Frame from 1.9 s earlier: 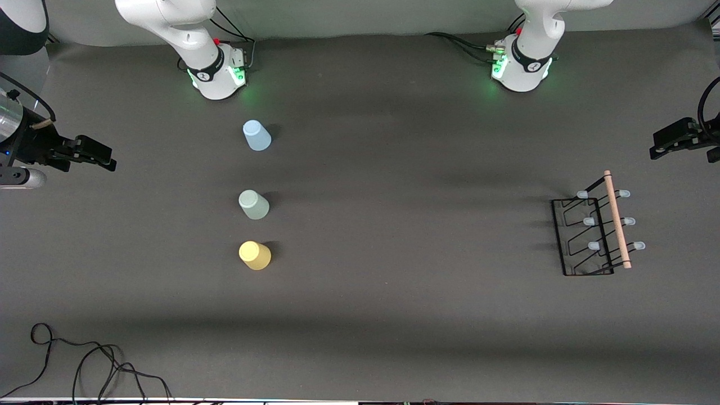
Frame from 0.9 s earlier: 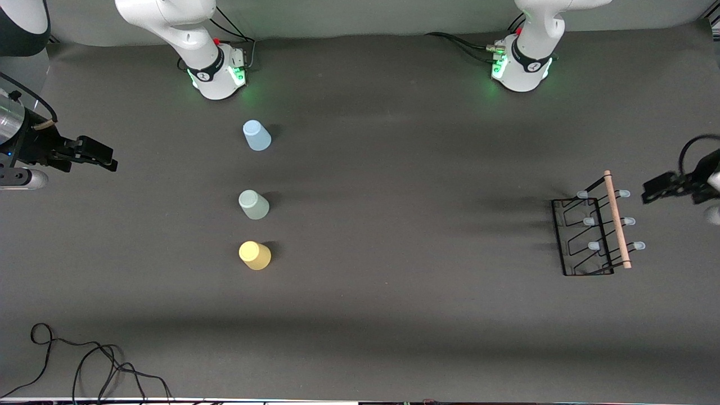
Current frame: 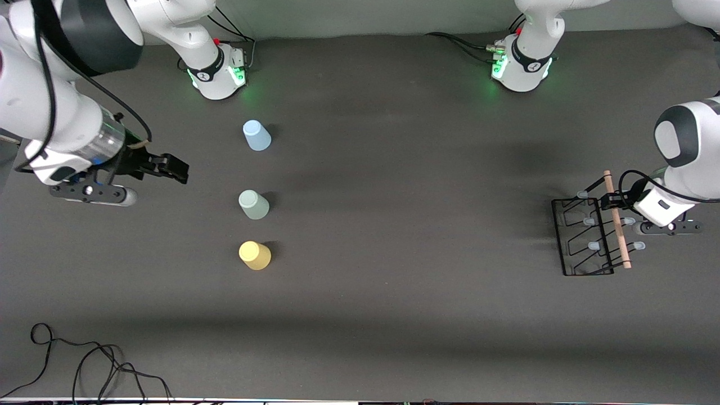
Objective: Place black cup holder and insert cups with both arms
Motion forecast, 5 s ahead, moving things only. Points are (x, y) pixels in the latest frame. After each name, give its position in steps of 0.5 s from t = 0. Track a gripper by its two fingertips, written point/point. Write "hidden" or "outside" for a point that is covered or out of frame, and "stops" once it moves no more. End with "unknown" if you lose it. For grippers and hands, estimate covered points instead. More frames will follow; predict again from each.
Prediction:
black wire cup holder with wooden handle: (594, 230) (599, 230) (582, 233) (480, 222) (405, 208) (365, 197) (359, 195) stops
robot's left gripper: (604, 207)/(625, 206) (611, 205)/(617, 205) (590, 207)/(596, 207) (477, 196)/(483, 196) (389, 174)/(395, 174) (354, 168)/(360, 168) (345, 170)/(363, 170) (394, 178)/(433, 173) (527, 206)/(571, 201) (620, 174)/(668, 172) (620, 166)/(669, 167)
robot's right gripper: (143, 175)/(183, 179) (149, 181)/(188, 186) (152, 187)/(191, 191) (152, 188)/(191, 192) (152, 188)/(191, 192) (152, 187)/(191, 191) (176, 188)/(213, 194) (212, 197)/(244, 203) (222, 197)/(251, 202) (231, 199)/(259, 204) (237, 201)/(262, 205)

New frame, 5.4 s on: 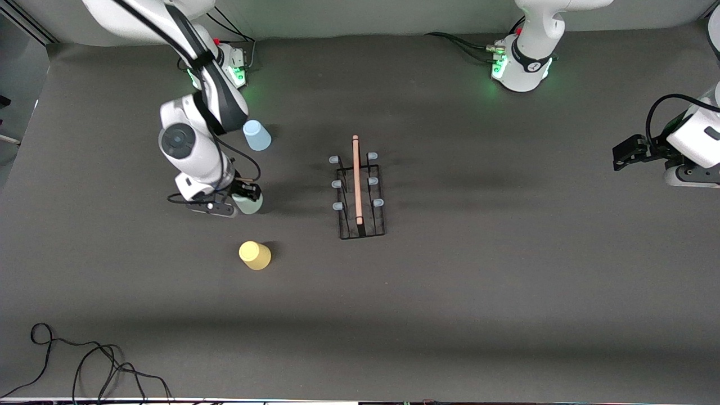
pale green cup: (248, 199) (277, 175) (323, 158) (335, 159) (335, 166) stops
yellow cup: (255, 255) (255, 255) (255, 255) (255, 255) (255, 255) (255, 255) (255, 255) (255, 255) (254, 252) (270, 235) (298, 218)
robot's left gripper: (617, 166)/(666, 168) (618, 165)/(666, 167) (625, 161)/(674, 165) (622, 161)/(671, 165) (619, 161)/(667, 165) (617, 166)/(665, 170) (609, 164)/(658, 168) (609, 152)/(660, 157) (610, 147)/(661, 152) stops
robot's right gripper: (233, 194)/(253, 198) (261, 167)/(282, 173) (313, 148)/(333, 156) (325, 150)/(345, 158) (312, 157)/(341, 169) (250, 198)/(282, 205) (226, 241)/(255, 247) (239, 254)/(267, 260) (244, 253)/(265, 256) (246, 236)/(267, 241) (307, 198)/(329, 205)

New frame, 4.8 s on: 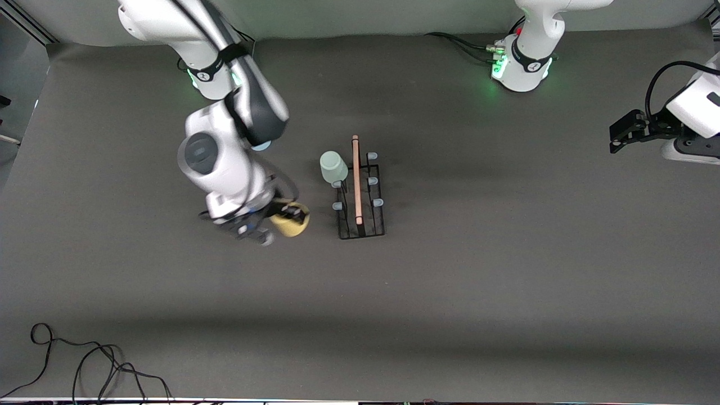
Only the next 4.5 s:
yellow cup: (289, 219) (308, 216) (328, 212) (342, 210) stops
robot's right gripper: (278, 215)/(301, 221) (318, 193)/(340, 200) (326, 201)/(347, 209) (317, 200)/(345, 211) (237, 190)/(272, 200) (137, 170)/(176, 178) (102, 168)/(142, 175) (103, 171)/(143, 177) (80, 170)/(122, 172) (76, 167)/(119, 169)

